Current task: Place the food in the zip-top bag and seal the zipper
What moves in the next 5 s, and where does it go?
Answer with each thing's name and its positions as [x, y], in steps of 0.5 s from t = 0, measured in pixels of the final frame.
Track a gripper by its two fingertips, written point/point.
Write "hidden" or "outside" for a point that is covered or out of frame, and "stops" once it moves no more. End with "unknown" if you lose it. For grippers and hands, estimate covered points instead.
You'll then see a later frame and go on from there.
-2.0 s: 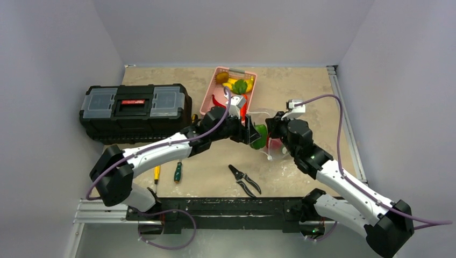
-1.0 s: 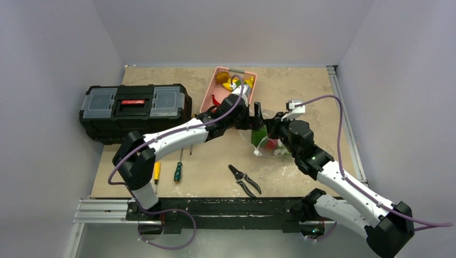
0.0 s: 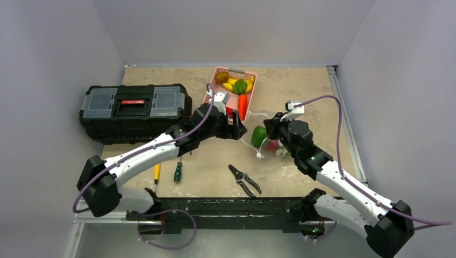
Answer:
dark green avocado: [259, 136] [264, 134] [269, 133] [271, 146] [271, 144] stops
red apple: [271, 145] [271, 144] [270, 143] [260, 140] [262, 136] [267, 134] stops
dark red fruit: hidden hidden hidden [268, 133] [267, 128] [272, 126] stops
robot's left gripper: [229, 127]/[246, 130] [244, 141]/[250, 141] [260, 130]/[260, 130] [267, 131]/[268, 131] [262, 130]/[263, 130] [248, 117]/[255, 117] [222, 99]/[237, 99] [227, 87]/[242, 79] [225, 85]/[232, 72] [220, 84]/[225, 73] [220, 85]/[225, 75]
robot's right gripper: [265, 120]/[266, 120] [267, 121]/[268, 120] [278, 113]/[279, 113] [278, 115]/[279, 115] [276, 117]/[277, 117] [285, 115]/[286, 115] [283, 116]/[284, 116] [281, 116]/[282, 116] stops

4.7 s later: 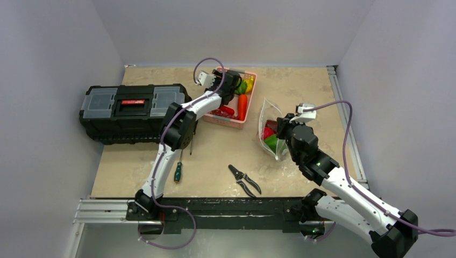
pink basket: [229, 97] [227, 95] [226, 94] [226, 94] [226, 94] [224, 94] [222, 91] [221, 92] [226, 97] [229, 100] [229, 101]
yellow banana bunch: [239, 84] [237, 82] [236, 81] [236, 81] [236, 81] [234, 81] [232, 79] [231, 80] [238, 86] [243, 89] [244, 89]
orange carrot with green leaves: [242, 101] [240, 99] [238, 98] [238, 98] [238, 98] [236, 98] [233, 95] [232, 96] [236, 103] [241, 107] [242, 107]
round brown fruit: hidden hidden [217, 74] hidden hidden hidden hidden [215, 72] [223, 77] [228, 80] hidden
robot's left gripper: [218, 87]/[224, 76] [222, 80]/[223, 77] [219, 81]/[220, 81] [217, 75]/[220, 71] [216, 79]/[221, 71] [215, 80]/[219, 71] [213, 74]/[214, 72] [216, 81]/[216, 80] [238, 96]/[238, 96] [243, 95]/[246, 93] [246, 76]/[255, 77]

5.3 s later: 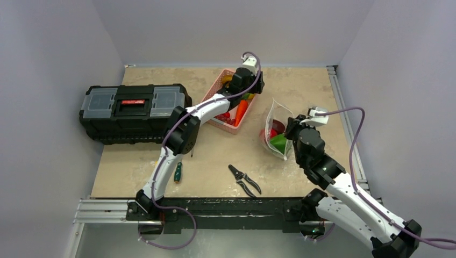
clear zip-top bag: [277, 132] [283, 131] [282, 131] [280, 132] [278, 132] [275, 133] [273, 133] [272, 134] [272, 136] [271, 138] [269, 140]
dark green avocado: [279, 143] [282, 143] [281, 144] [280, 144] [277, 144] [276, 145] [274, 145] [273, 146] [273, 147] [271, 148] [268, 149]
yellow banana bunch: [244, 89] [244, 89] [244, 89] [244, 89] [246, 87] [247, 93] [252, 110] [261, 133] [262, 141] [264, 144] [261, 135]
round brown fruit: [228, 80] [228, 80] [228, 80] [228, 80] hidden [242, 93] [249, 94] stops
robot's left gripper: [254, 81]/[263, 83] [254, 80]/[260, 80] [252, 88]/[258, 87] [254, 85]/[255, 85] [251, 83]/[252, 83] [246, 71]/[247, 71] [249, 109]/[249, 109] [256, 146]/[256, 147] [258, 153]/[258, 154] [262, 152]/[262, 153] [260, 146]/[260, 147]
robot's right gripper: [290, 117]/[291, 117] [294, 118]/[296, 118] [293, 118]/[294, 119] [291, 118]/[292, 118] [285, 119]/[286, 120] [280, 120]/[281, 120] [277, 120]/[278, 120] [272, 121]/[273, 121] [273, 121]/[274, 121] [266, 123]/[268, 123] [264, 123]/[265, 123]

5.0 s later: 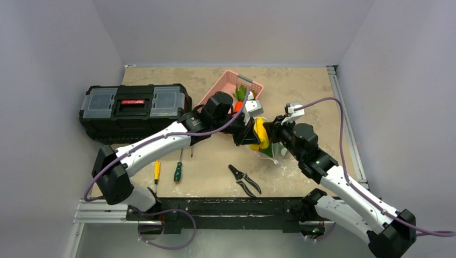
red grape bunch: hidden hidden hidden [217, 117] [217, 117] [217, 117] [217, 117] [217, 117] [216, 115] [220, 107] [239, 103]
robot's left gripper: [259, 141]/[260, 141] [262, 133]/[263, 134] [258, 129]/[263, 134] [233, 108]/[240, 113] [217, 104]/[227, 104] [212, 104]/[223, 105] [203, 110]/[214, 111] [210, 114]/[211, 114] [212, 108]/[213, 108] [216, 100]/[217, 100] [233, 95]/[234, 95]
robot's right gripper: [264, 123]/[265, 123] [263, 123]/[264, 123] [263, 123]/[264, 123] [264, 123]/[265, 123] [272, 119]/[273, 119] stops

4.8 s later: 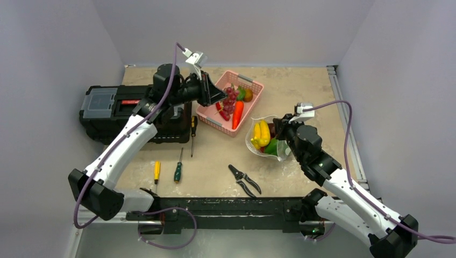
clear zip-top bag: [269, 138] [269, 138] [269, 138] [269, 138] [269, 138] [269, 138] [270, 139] [265, 138] [263, 139] [259, 141] [231, 153]
dark green avocado: [272, 147] [272, 147] [272, 147] [272, 147] [275, 147] [275, 147] [278, 147] [275, 150] [274, 152] [269, 152] [247, 147]
yellow banana bunch: [261, 135] [261, 135] [261, 135] [260, 135] [260, 135] [260, 135] [263, 137] [257, 136] [256, 138] [251, 143] [223, 159]
red grape bunch: [229, 99] [259, 110] [268, 127] [268, 135] [264, 137] [264, 138] [268, 140] [268, 138] [273, 138] [269, 137] hidden
red apple: [264, 145] [264, 145] [264, 145] [264, 145] hidden hidden hidden [255, 152] [256, 153] [253, 156] [238, 168]
dark red fruit: [271, 130] [271, 130] hidden hidden [271, 130] [271, 130] [272, 130] [253, 138] [246, 144] hidden hidden
light green vegetable: [284, 149] [284, 149] [284, 149] [284, 149] [284, 149] [284, 149] [285, 149] [273, 155] [269, 158] [269, 158] hidden
robot's left gripper: [226, 94]/[227, 94] [254, 102]/[254, 102] [264, 119]/[264, 120] [262, 125]/[264, 127] [253, 121]/[259, 125] [245, 129]/[251, 133] [255, 143]/[256, 143] [273, 122]/[273, 122] [269, 127]/[270, 127] [259, 132]/[259, 132] [238, 144]/[239, 144]
robot's right gripper: [274, 118]/[275, 118] [274, 119]/[275, 118] [274, 119]/[275, 119] [274, 119]/[275, 119] [274, 119]/[275, 119] [274, 119]/[275, 119] [274, 119]/[275, 119] [274, 118]/[275, 118] [273, 119]/[274, 119] [263, 117]/[264, 117] [217, 125]/[218, 124]

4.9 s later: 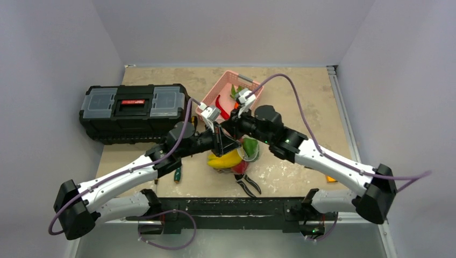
clear zip-top bag: [233, 153] [223, 153] [221, 153] [220, 153] [220, 152] [220, 151] [220, 151] [223, 152] [223, 156] stops
dark green avocado: [249, 147] [237, 149] [236, 151] [236, 153] [235, 153] [234, 153] [233, 153] [232, 155] [232, 157] [232, 158] [229, 154]
yellow banana bunch: [224, 159] [215, 161] [215, 160] [214, 160] [214, 159] [213, 159] [212, 158] [212, 155] stops
red apple: [240, 167] [230, 169] [228, 170] [226, 170] [226, 170] [225, 170] [224, 169] [221, 168] stops
light green vegetable: hidden [239, 157] [237, 159] [236, 162] [235, 162] [234, 162] [235, 162] [239, 165] [238, 169] [238, 170] [238, 166]
robot's left gripper: [240, 143]/[241, 143] [219, 151]/[220, 151] [212, 154]/[213, 154] [212, 152]/[212, 152] [210, 151]/[211, 152] [210, 151]/[210, 151] [207, 149]/[209, 150] [219, 140]/[225, 152] [221, 143]/[226, 152] [224, 137]/[229, 147] [223, 140]/[223, 141]
robot's right gripper: [220, 124]/[221, 123] [207, 132]/[208, 131] [213, 129]/[222, 118] [244, 147]/[253, 130] [241, 152]/[246, 136] [236, 146]/[239, 135] [237, 141]/[237, 140] [235, 138]/[236, 136] [235, 139]/[236, 137] [236, 142]/[236, 140] [235, 146]/[236, 136]

